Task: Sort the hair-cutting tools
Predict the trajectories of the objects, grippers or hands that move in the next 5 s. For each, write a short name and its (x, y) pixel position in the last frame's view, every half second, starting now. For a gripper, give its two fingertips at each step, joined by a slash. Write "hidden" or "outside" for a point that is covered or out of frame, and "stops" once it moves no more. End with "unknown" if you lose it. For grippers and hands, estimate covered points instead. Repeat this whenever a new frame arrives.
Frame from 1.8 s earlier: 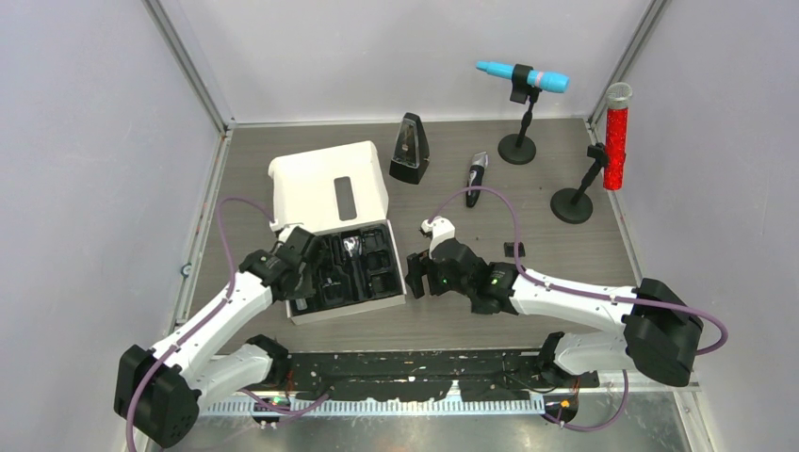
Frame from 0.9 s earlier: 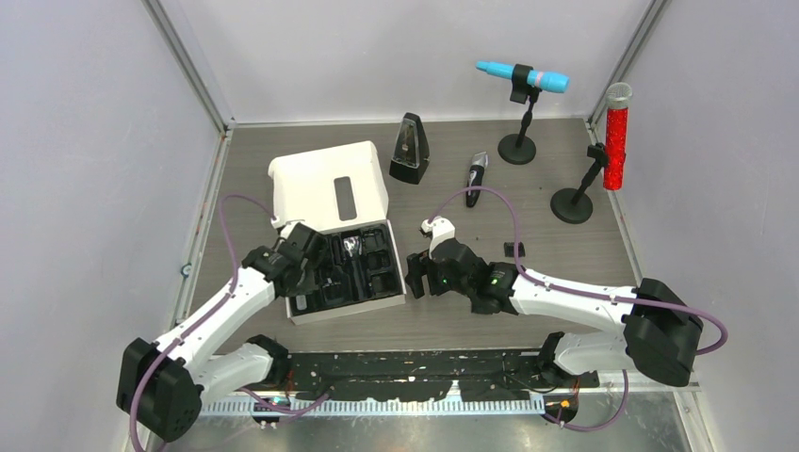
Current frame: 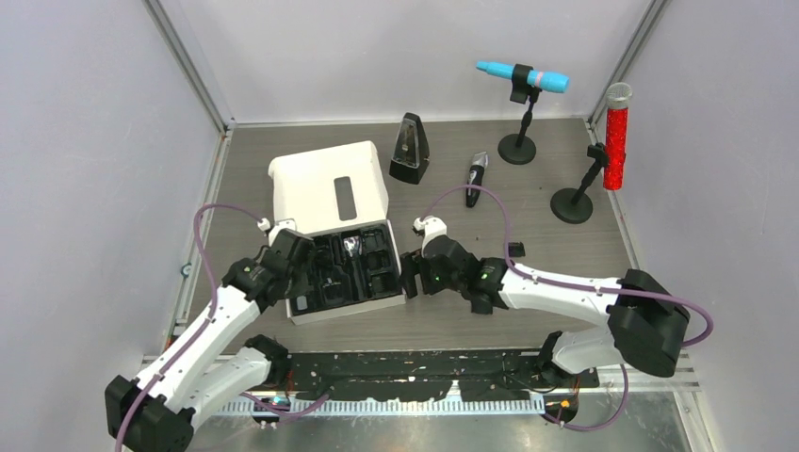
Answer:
black comb guard: (481, 303) (481, 303) (481, 303) (481, 303) (481, 303) (481, 303) (480, 303) (479, 303) (460, 278) (430, 257) (414, 244)
robot's left gripper: (297, 286)/(302, 285) (297, 297)/(303, 295) (297, 297)/(305, 296) (266, 269)/(306, 263) (265, 258)/(307, 262) (269, 258)/(310, 263) (273, 258)/(313, 264) (275, 259)/(315, 265) (298, 262)/(334, 266) (352, 264)/(384, 271) (381, 254)/(409, 260)
robot's right gripper: (402, 284)/(427, 273) (399, 287)/(424, 277) (400, 288)/(425, 277) (435, 281)/(469, 273) (472, 298)/(509, 298) (468, 309)/(504, 308) (465, 309)/(498, 307) (469, 307)/(490, 305) (455, 280)/(475, 280) (421, 253)/(438, 260) (407, 239)/(419, 250)

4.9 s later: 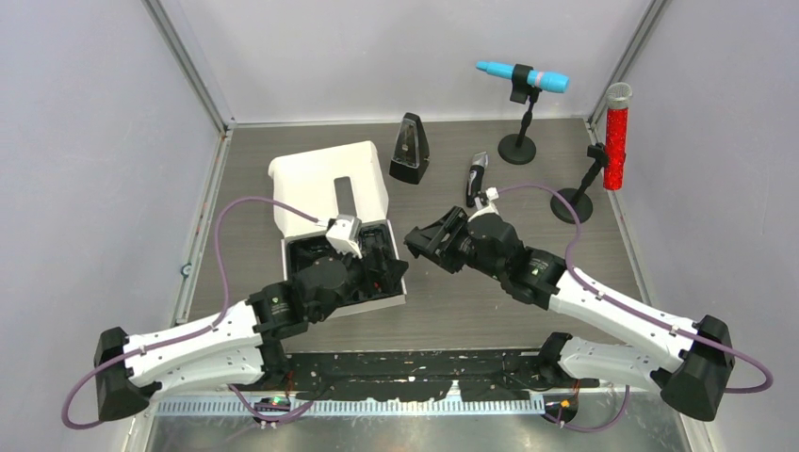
black comb guard: (415, 243) (411, 246) (407, 251) hidden hidden hidden hidden (389, 294) (380, 284) (384, 249) (390, 240)
robot's left gripper: (377, 255)/(407, 261) (393, 252)/(411, 257) (397, 250)/(411, 254) (397, 255)/(398, 256) (371, 264)/(372, 265) (369, 293)/(369, 294) (372, 302)/(372, 304) (371, 304)/(371, 305) (344, 247)/(370, 270) (362, 242)/(388, 247) (373, 236)/(393, 239)
robot's right gripper: (408, 239)/(420, 250) (408, 241)/(418, 254) (404, 245)/(413, 258) (407, 244)/(422, 259) (417, 266)/(437, 249) (402, 299)/(405, 267) (389, 312)/(385, 291) (382, 306)/(381, 302) (383, 279)/(384, 277) (390, 249)/(392, 247) (392, 246)/(393, 244)

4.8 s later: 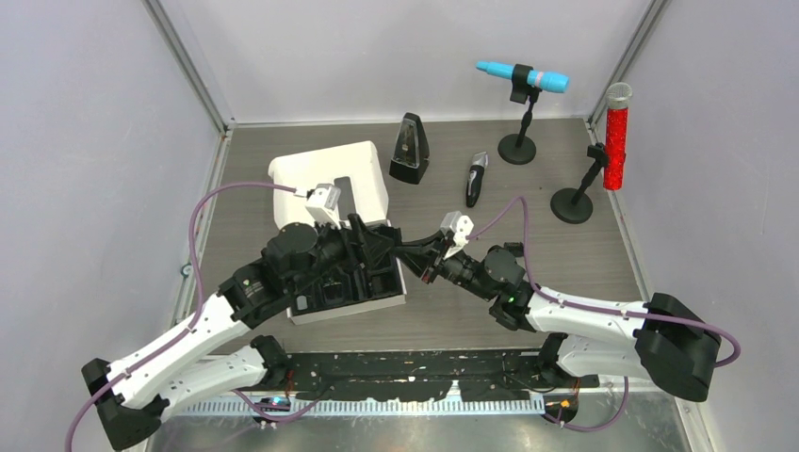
robot's left gripper: (372, 236)/(392, 239) (377, 238)/(395, 241) (379, 238)/(397, 241) (379, 238)/(395, 240) (381, 239)/(396, 240) (382, 240)/(396, 241) (351, 241)/(365, 241) (321, 281)/(337, 279) (320, 282)/(335, 280) (324, 287)/(339, 285) (323, 290)/(338, 288)
robot's right gripper: (392, 246)/(393, 244) (392, 247)/(393, 245) (392, 249)/(393, 247) (392, 249)/(393, 247) (393, 248)/(394, 246) (392, 249)/(394, 247) (388, 265)/(402, 247) (411, 261)/(431, 248) (420, 263)/(440, 252) stops

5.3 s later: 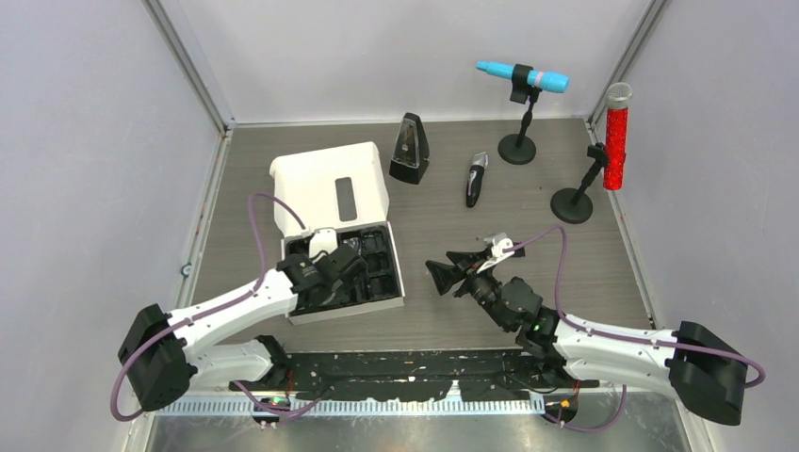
black comb guard: (514, 248) (514, 248) (514, 248) (514, 248) (514, 248) (514, 248) hidden (514, 248) (514, 248) (481, 250) (475, 244)
robot's left gripper: (322, 294)/(337, 291) (319, 295)/(338, 292) (320, 294)/(336, 292) (324, 289)/(330, 288) (329, 291)/(336, 290) (312, 274)/(340, 269) (262, 251)/(303, 241) (264, 256)/(304, 250) stops
robot's right gripper: (427, 261)/(447, 252) (428, 262)/(448, 252) (428, 261)/(449, 252) (428, 261)/(449, 252) (427, 262)/(448, 253) (435, 256)/(467, 248) (486, 240)/(523, 244) (498, 233)/(534, 237) (493, 246)/(526, 252) (441, 255)/(471, 256) (457, 241)/(488, 231)

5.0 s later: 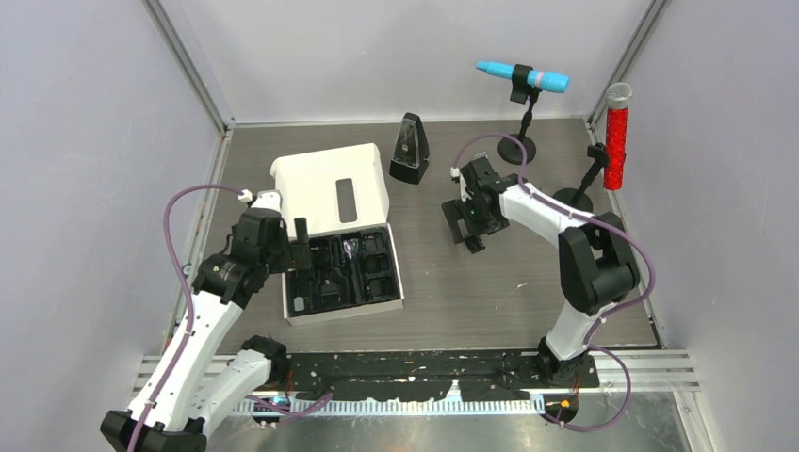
black comb guard: (474, 243) (474, 243) (472, 243) (472, 243) (471, 245) (457, 243) (419, 241) (379, 242) (373, 242) hidden hidden
robot's right gripper: (458, 243)/(489, 233) (466, 250)/(485, 243) (465, 249)/(481, 242) (464, 248)/(481, 241) (464, 248)/(478, 241) (454, 248)/(469, 243) (392, 236)/(407, 232) (365, 247)/(380, 243) (366, 239)/(382, 236) (363, 244)/(381, 240) (362, 246)/(384, 240)

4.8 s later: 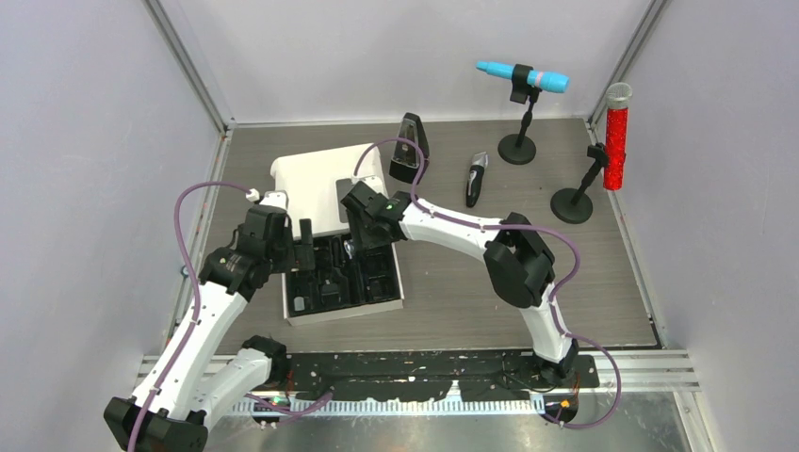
black and silver hair clipper: (476, 180) (476, 180) (476, 180) (476, 180) (476, 180) (470, 202) (444, 229) (405, 254) (393, 261) (387, 264) (370, 267)
robot's left gripper: (269, 258)/(310, 255) (269, 258)/(310, 255) (269, 258)/(310, 255) (272, 259)/(312, 257) (273, 260)/(313, 259) (276, 260)/(315, 259) (299, 267)/(336, 263) (341, 255)/(374, 246) (356, 246)/(387, 236) (370, 247)/(392, 241) (364, 245)/(379, 242)
robot's right gripper: (361, 245)/(383, 240) (364, 244)/(384, 237) (426, 196)/(455, 193) (467, 191)/(494, 195) (463, 184)/(482, 188) (463, 207)/(474, 211) (436, 236)/(448, 237) (399, 264)/(410, 260) (388, 274)/(400, 267) (385, 277)/(396, 269) (381, 275)/(402, 262)

